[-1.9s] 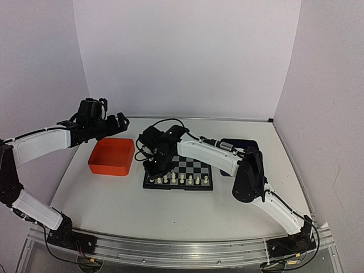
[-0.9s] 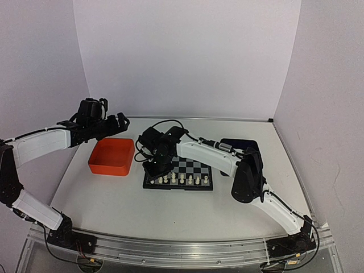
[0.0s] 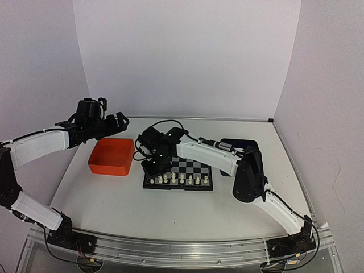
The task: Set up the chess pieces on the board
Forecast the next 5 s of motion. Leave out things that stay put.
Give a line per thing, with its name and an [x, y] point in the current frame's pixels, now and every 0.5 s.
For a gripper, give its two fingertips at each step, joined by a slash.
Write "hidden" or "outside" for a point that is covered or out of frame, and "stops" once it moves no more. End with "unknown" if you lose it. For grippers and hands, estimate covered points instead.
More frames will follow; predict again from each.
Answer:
right gripper: [148, 177]/[155, 176] [150, 180]/[156, 178] [152, 181]/[157, 179] [153, 181]/[158, 179] stops

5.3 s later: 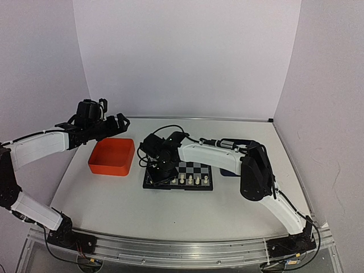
right gripper: [154, 184]/[159, 181] [155, 185]/[159, 182] [155, 185]/[159, 183] [154, 187]/[158, 183] [152, 189]/[156, 184] [151, 186]/[155, 181] [152, 189]/[156, 184] [152, 191]/[155, 185] [151, 191]/[155, 185] [150, 192]/[154, 185] [148, 191]/[152, 184]

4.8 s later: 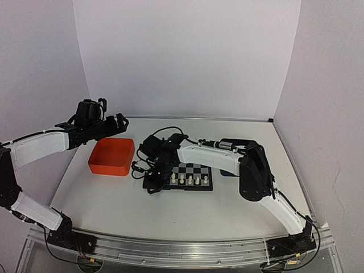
left gripper: [129, 123]/[127, 121] [129, 123]/[127, 121] [129, 123]/[127, 121] [129, 123]/[127, 121] [129, 123]/[127, 121] [129, 123]/[127, 121] [129, 123]/[127, 121] [128, 121]/[127, 119] [127, 120]/[126, 117] [137, 120]/[136, 118] [153, 130]/[153, 128]
right gripper: [150, 192]/[154, 185] [145, 188]/[149, 182] [146, 189]/[150, 183] [146, 189]/[150, 183] [145, 189]/[149, 182] [144, 188]/[148, 182] [145, 190]/[149, 183] [154, 178]/[153, 169] [206, 148]/[206, 140] [238, 144]/[240, 138] [241, 149]/[244, 144]

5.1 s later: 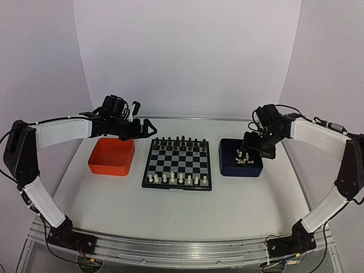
white pawn: [238, 152] [238, 152] [238, 152] [241, 150] [241, 148] [242, 147] [229, 144] [201, 164] [202, 170] [203, 174] [203, 175]
left gripper: [156, 133]/[156, 130] [155, 132]/[155, 130] [154, 132]/[154, 129] [154, 131]/[153, 129] [154, 131]/[153, 129] [153, 132]/[152, 130] [152, 132]/[151, 130] [151, 135]/[151, 133] stops
right gripper: [241, 150]/[244, 145] [240, 151]/[245, 148] [239, 151]/[245, 152] [239, 150]/[245, 151] [239, 147]/[243, 148] [241, 144]/[244, 145] [228, 142]/[230, 142] [200, 162]/[203, 161] [201, 168]/[204, 167] [202, 172]/[205, 172] [201, 173]/[205, 173]

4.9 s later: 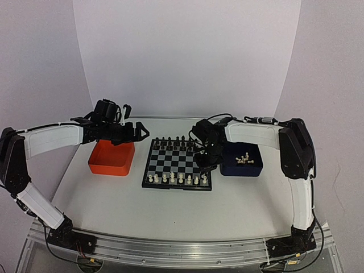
left gripper: [149, 135]/[148, 133] [148, 134]/[148, 132] [148, 135]/[148, 133] [148, 135]/[148, 133] [148, 134]/[148, 132] [147, 131]/[147, 129] [150, 124]/[150, 122] [155, 119]/[154, 117] [157, 117]/[157, 115] stops
right gripper: [201, 173]/[205, 173] [201, 173]/[204, 173] [201, 173]/[204, 173] [200, 174]/[206, 172] [206, 153]/[213, 152] [234, 141]/[240, 140] [240, 151]/[247, 152] [240, 154]/[245, 155] stops

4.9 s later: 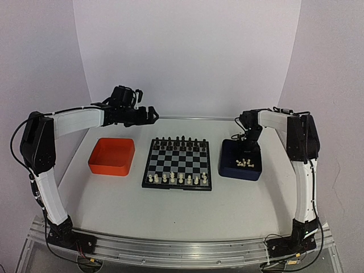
white pawn: hidden hidden hidden [217, 142] [202, 142] [190, 140] [186, 133] [181, 126] [180, 126] [177, 134] [175, 139]
left gripper: [159, 118]/[158, 115] [158, 122]/[158, 119] [162, 120]/[161, 118] [167, 119]/[166, 117] [175, 124]/[174, 122] [181, 129]/[181, 126] [182, 130]/[182, 127] [183, 130]/[183, 127] [181, 129]/[181, 127] [179, 138]/[179, 136] [176, 143]/[176, 141]
right gripper: [241, 155]/[244, 156] [241, 153]/[244, 154] [228, 146]/[232, 146] [213, 139]/[216, 138] [199, 138]/[199, 136] [187, 136]/[187, 134] [182, 130]/[182, 127] [178, 123]/[178, 121] [177, 123]/[177, 121] [181, 129]/[177, 123] [178, 135]/[174, 130]

